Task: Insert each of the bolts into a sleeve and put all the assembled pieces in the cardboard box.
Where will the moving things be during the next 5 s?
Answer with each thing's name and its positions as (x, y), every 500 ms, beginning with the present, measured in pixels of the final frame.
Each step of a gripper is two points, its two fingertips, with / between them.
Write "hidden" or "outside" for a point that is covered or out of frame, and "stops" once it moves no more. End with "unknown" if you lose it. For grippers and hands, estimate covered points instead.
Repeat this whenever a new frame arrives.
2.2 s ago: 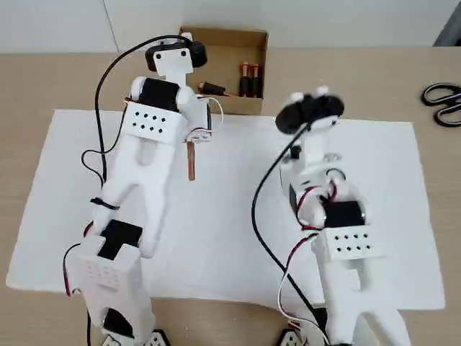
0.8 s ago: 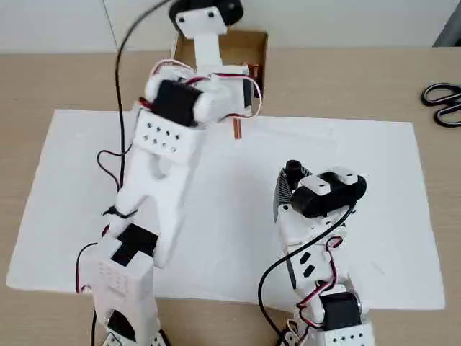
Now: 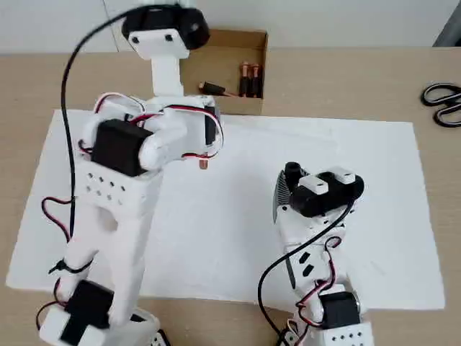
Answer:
copper-colored bolt: (202, 139) (243, 129) (259, 138) (263, 155) (264, 159) (264, 165) (265, 167) (265, 169) (265, 171) hidden hidden
black sleeve: (294, 177) (280, 183) (267, 195) stops
left gripper: (196, 118)/(208, 118) (238, 113)/(249, 112) (253, 122)/(264, 121) (258, 138)/(269, 138) (259, 142)/(270, 142) (259, 147)/(270, 147) (260, 151)/(271, 151) (260, 154)/(271, 154) (260, 157)/(272, 157) (260, 164)/(272, 165) (259, 172)/(272, 173)
right gripper: (282, 171)/(303, 169) (269, 178)/(288, 174) (255, 190)/(275, 187) stops

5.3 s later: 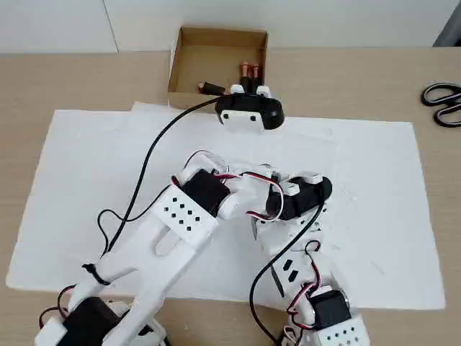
copper-colored bolt: hidden hidden (292, 187) (305, 107) (276, 48) hidden hidden hidden (231, 84) stops
black sleeve: (267, 197) (280, 191) (292, 186) (305, 109) (276, 48) (255, 62) (233, 75) (230, 80) stops
left gripper: (259, 177)/(272, 178) (194, 162)/(226, 163) (130, 147)/(180, 149) (107, 156)/(160, 156) (107, 158)/(160, 159) (107, 158)/(160, 159) (107, 158)/(161, 159) (105, 146)/(161, 145) (104, 124)/(166, 122) (104, 130)/(174, 128) (101, 180)/(173, 177)
right gripper: (256, 192)/(276, 187) (268, 185)/(288, 182) (281, 177)/(301, 176) (294, 104)/(314, 101) (267, 45)/(285, 43) (247, 61)/(263, 58) (227, 77)/(241, 73) (227, 66)/(259, 57) (241, 41)/(292, 29) (279, 40)/(345, 34) (332, 94)/(411, 96)

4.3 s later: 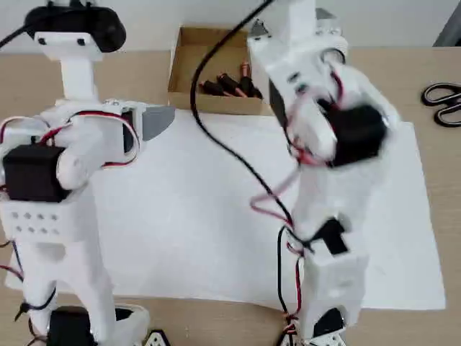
left gripper: (106, 110)/(175, 108) (102, 160)/(173, 157) (114, 186)/(175, 184) (126, 193)/(179, 191) (134, 197)/(182, 196) (139, 200)/(185, 200) stops
right gripper: (258, 19)/(319, 9) (311, 73)/(384, 71) (321, 150)/(385, 150) (316, 191)/(370, 191) (315, 202)/(366, 203) (313, 209)/(361, 210) stops

